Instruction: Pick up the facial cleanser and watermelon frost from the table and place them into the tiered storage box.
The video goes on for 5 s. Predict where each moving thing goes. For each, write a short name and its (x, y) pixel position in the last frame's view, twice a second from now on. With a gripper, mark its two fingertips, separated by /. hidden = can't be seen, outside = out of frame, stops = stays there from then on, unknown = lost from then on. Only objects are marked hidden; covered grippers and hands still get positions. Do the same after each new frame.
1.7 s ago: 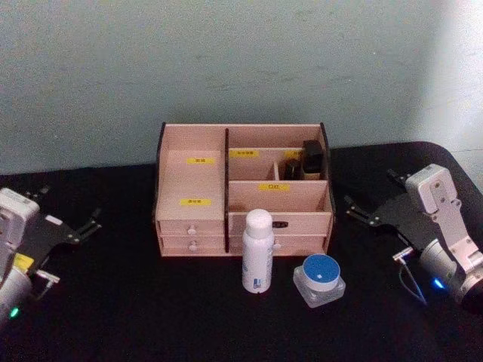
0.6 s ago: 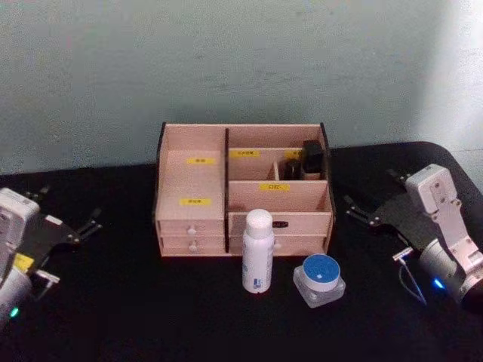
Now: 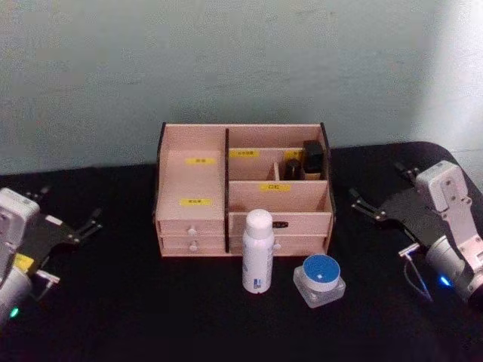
white facial cleanser bottle: (258, 251) (258, 251) (258, 251) (258, 251) (258, 251) (258, 251) (258, 251) (258, 251) (259, 250) (260, 244) (258, 229)
robot's right gripper: (355, 192)/(397, 167) (354, 197)/(396, 168) (321, 249)/(353, 209) (289, 270)/(317, 229) (263, 268)/(291, 230) (246, 261)/(273, 225) (242, 258)/(269, 224) (241, 256)/(269, 223) (243, 254)/(267, 225) (246, 249)/(263, 229) (245, 253)/(261, 232)

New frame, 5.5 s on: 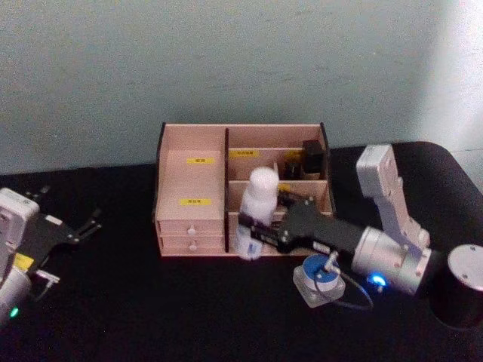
white facial cleanser bottle: (257, 213) (263, 143) (266, 130) (262, 140) (260, 151) (260, 155) (259, 158) stops
robot's right gripper: (243, 212)/(259, 191) (249, 140)/(271, 124) (252, 128)/(275, 115) (248, 137)/(270, 125) (247, 152)/(267, 139) (247, 154)/(268, 141) (243, 157)/(272, 139) (241, 159)/(276, 137) (251, 154)/(287, 130) (283, 182)/(316, 152) (311, 232)/(342, 199)

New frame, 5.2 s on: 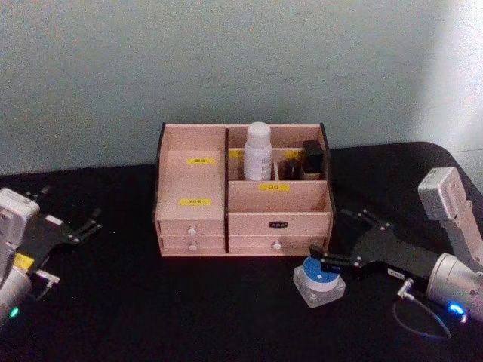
robot's right gripper: (314, 249)/(343, 216) (313, 279)/(340, 244) (310, 286)/(336, 252) (307, 289)/(333, 256) (307, 288)/(333, 256) (306, 291)/(332, 259) (305, 289)/(331, 258) (305, 290)/(331, 258) (305, 290)/(331, 258) (308, 284)/(327, 262) (308, 284)/(327, 262)

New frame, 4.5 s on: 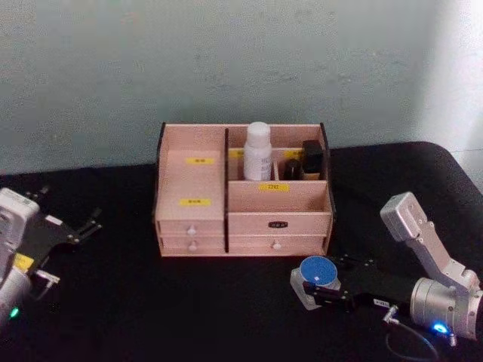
clear jar with blue lid: (315, 282) (315, 282) (301, 270) (283, 254) (253, 226) (224, 197) (205, 179) (202, 175) stops
robot's right gripper: (308, 284)/(327, 262) (308, 284)/(327, 262) (302, 285)/(319, 260) (276, 255)/(293, 229) (238, 212)/(258, 188) (207, 186)/(228, 165) (189, 179)/(211, 160) (188, 173)/(211, 156) (189, 172)/(212, 156) (186, 174)/(215, 154) (186, 172)/(219, 148)

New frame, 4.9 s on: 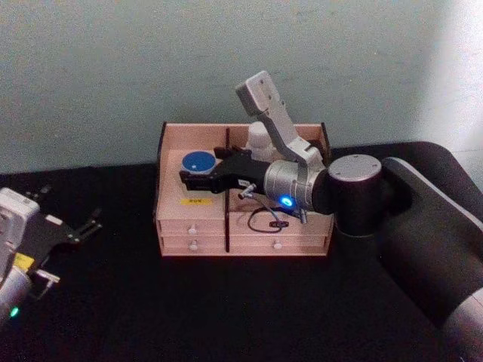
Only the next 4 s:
robot's right gripper: (185, 175)/(217, 151) (204, 179)/(235, 151) (273, 223)/(299, 192) (379, 144)/(425, 132) (382, 162)/(429, 153) stops

